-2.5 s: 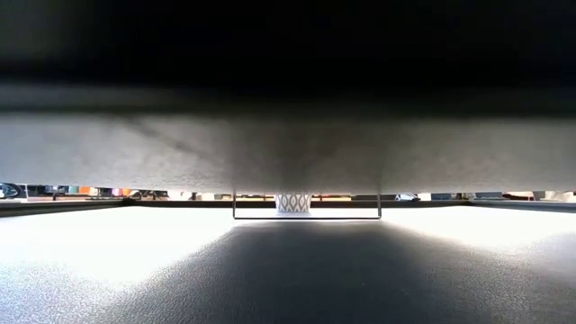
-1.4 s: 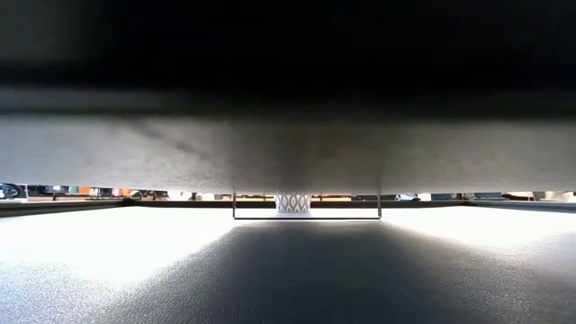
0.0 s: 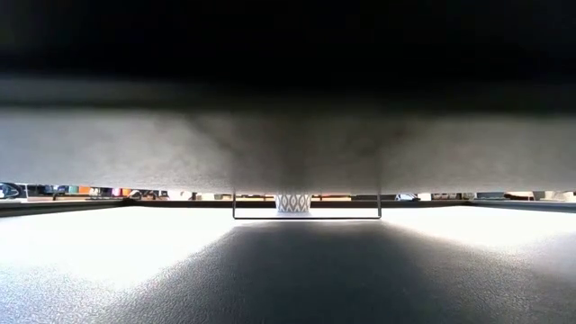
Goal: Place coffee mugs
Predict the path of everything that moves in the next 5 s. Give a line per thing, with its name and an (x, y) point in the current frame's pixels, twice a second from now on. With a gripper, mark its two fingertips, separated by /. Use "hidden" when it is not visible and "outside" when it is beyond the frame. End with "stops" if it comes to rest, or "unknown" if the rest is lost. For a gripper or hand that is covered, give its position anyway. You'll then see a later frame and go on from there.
wooden shelf with black metal frame: (304, 153) (304, 153) (304, 153) (304, 153) (304, 153) (304, 153) (309, 149) (332, 151) (399, 158) (414, 160) (414, 160)
left gripper: outside outside outside outside outside (2, 206)/(9, 198) (64, 173)/(80, 164) (172, 192)/(187, 183) (257, 198)/(278, 180) (216, 163)/(234, 149) (198, 145)/(208, 138)

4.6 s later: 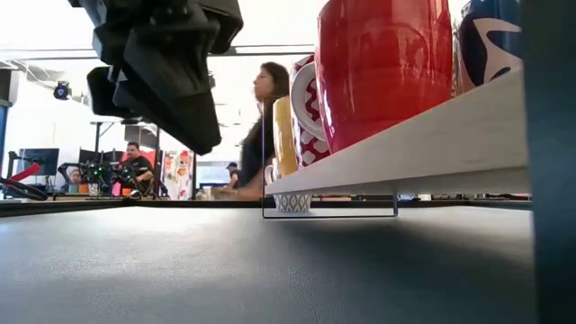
gray and white patterned mug: (292, 184) (292, 184) (292, 184) (292, 184) (292, 184) (292, 184) (289, 183) (270, 169) (222, 142) (167, 118) (159, 91)
left gripper: (202, 154)/(219, 141) (197, 143)/(205, 137) (221, 148)/(227, 144) (253, 156)/(261, 151) (268, 162)/(278, 156) (273, 169)/(284, 160) (276, 173)/(283, 167) (263, 159)/(268, 154) (219, 127)/(224, 122) (174, 89)/(181, 84) (173, 46)/(180, 40)

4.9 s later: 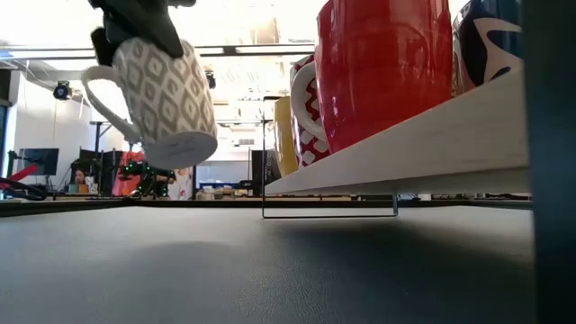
gray and white patterned mug: (160, 102) (153, 47) (155, 19) (190, 21) (256, 13) (322, 5) (376, 0) (413, 0) (421, 6) (419, 19) (434, 19)
left gripper: (176, 58)/(183, 50) (160, 0)/(169, 0) outside outside outside outside outside outside outside outside outside

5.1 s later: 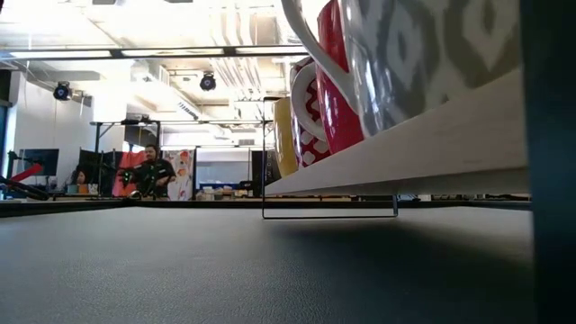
gray and white patterned mug: (437, 18) (443, 18) (443, 18) (443, 18) (443, 18) (443, 18) (442, 18) (430, 19) (377, 23) (301, 29) (244, 33)
wooden shelf with black metal frame: (414, 160) (414, 160) (414, 160) (414, 160) (414, 160) (414, 160) (418, 160) (421, 159) (395, 155) (355, 153) (324, 153)
glossy red mug: (384, 72) (384, 72) (384, 72) (384, 72) (384, 72) (384, 72) (387, 72) (385, 73) hidden hidden (292, 76)
blue floral mug: hidden hidden hidden hidden hidden hidden hidden hidden hidden (488, 65) (442, 67)

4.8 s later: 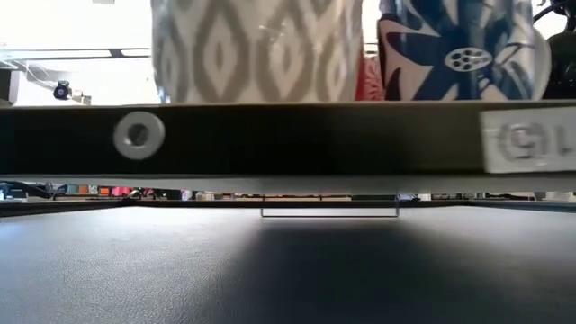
gray and white patterned mug: (256, 31) (225, 34) (160, 25) (99, 17) (68, 13) stops
wooden shelf with black metal frame: (333, 153) (310, 153) (295, 148) (282, 144) (275, 141) stops
glossy red mug: (304, 76) (273, 76) (243, 72) (216, 69) (205, 67) stops
blue floral mug: (459, 65) (418, 69) (390, 65) (365, 61) (356, 58) stops
right gripper: (513, 153)/(527, 153) (513, 153)/(527, 153) (513, 153)/(527, 153) (513, 153)/(527, 153) (513, 153)/(527, 153) (513, 153)/(527, 153) (513, 153)/(527, 153) (513, 152)/(527, 152) (512, 145)/(527, 145) (519, 140)/(538, 140) (543, 131)/(564, 128)

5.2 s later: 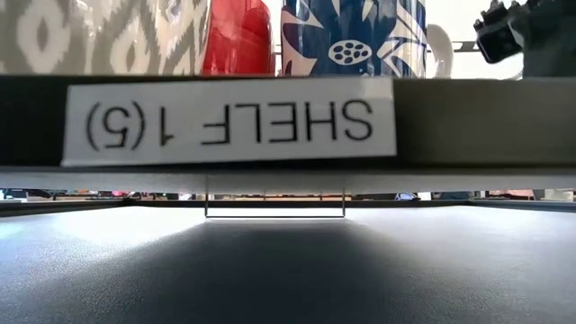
white mug with green leaves: hidden hidden hidden hidden hidden hidden hidden (544, 22) (519, 15) (509, 16) (494, 7)

